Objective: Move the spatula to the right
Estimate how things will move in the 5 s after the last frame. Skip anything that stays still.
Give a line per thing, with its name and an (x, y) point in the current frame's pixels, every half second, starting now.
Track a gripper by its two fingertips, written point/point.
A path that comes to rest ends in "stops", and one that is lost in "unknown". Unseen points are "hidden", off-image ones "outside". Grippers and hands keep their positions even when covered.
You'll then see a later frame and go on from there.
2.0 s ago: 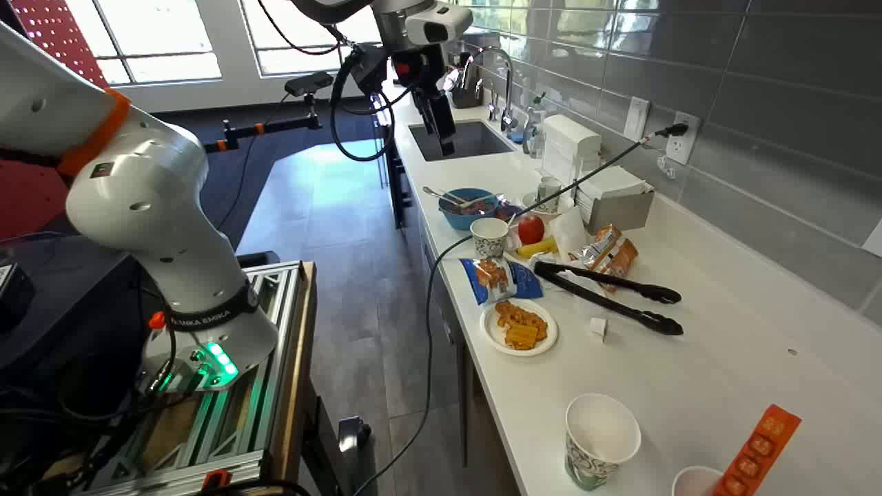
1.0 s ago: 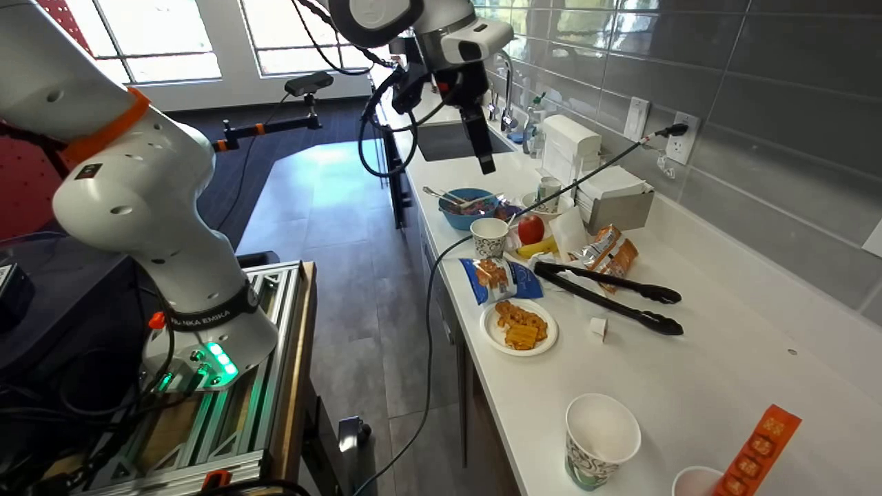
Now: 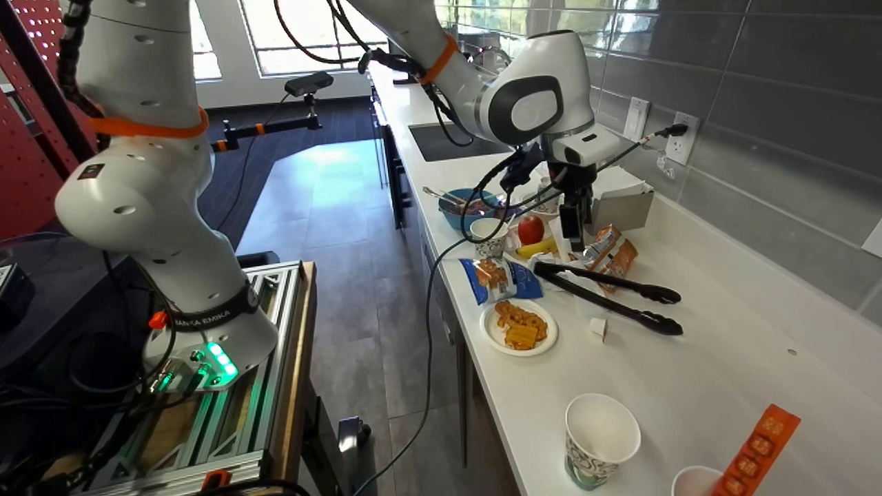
black tongs: (609, 295) (609, 295) (609, 295) (609, 295) (609, 295) (611, 294) (620, 288) (643, 270) (699, 287) (755, 305) (789, 320)
gripper: (580, 250)/(586, 224) (584, 249)/(591, 224) (599, 273)/(607, 247) (598, 296)/(610, 270) (600, 311)/(612, 288) (602, 312)/(606, 304) (611, 302)/(613, 298) (629, 281)/(632, 278) (669, 293)/(674, 290) (743, 324)/(751, 321) (746, 325)/(754, 322)

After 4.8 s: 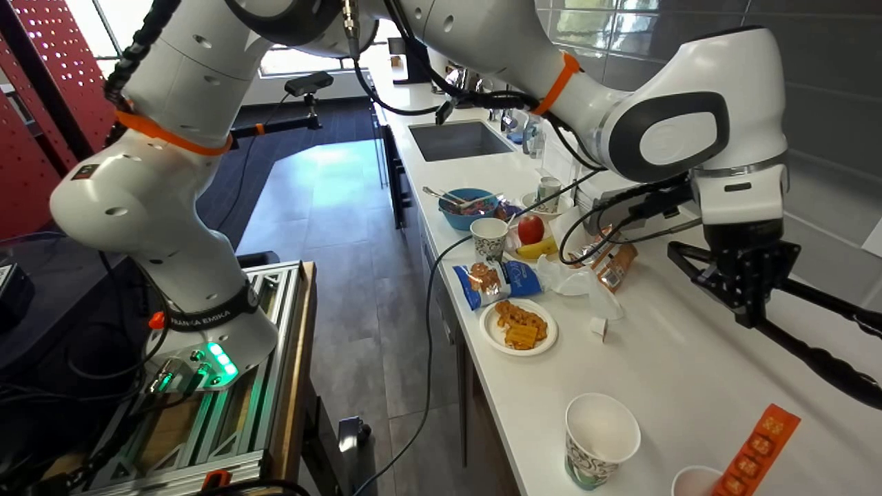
black tongs: (788, 316) (791, 326) (789, 349) (781, 381) (765, 408) (744, 419) stops
gripper: (747, 325)/(755, 322) (742, 330)/(750, 328) (745, 342)/(754, 341) (726, 377)/(735, 377) (711, 395)/(720, 395) (703, 391)/(727, 394) (721, 358)/(775, 354) (768, 356)/(802, 335) (756, 366)/(759, 334) (700, 370)/(684, 332) (650, 362)/(638, 318)

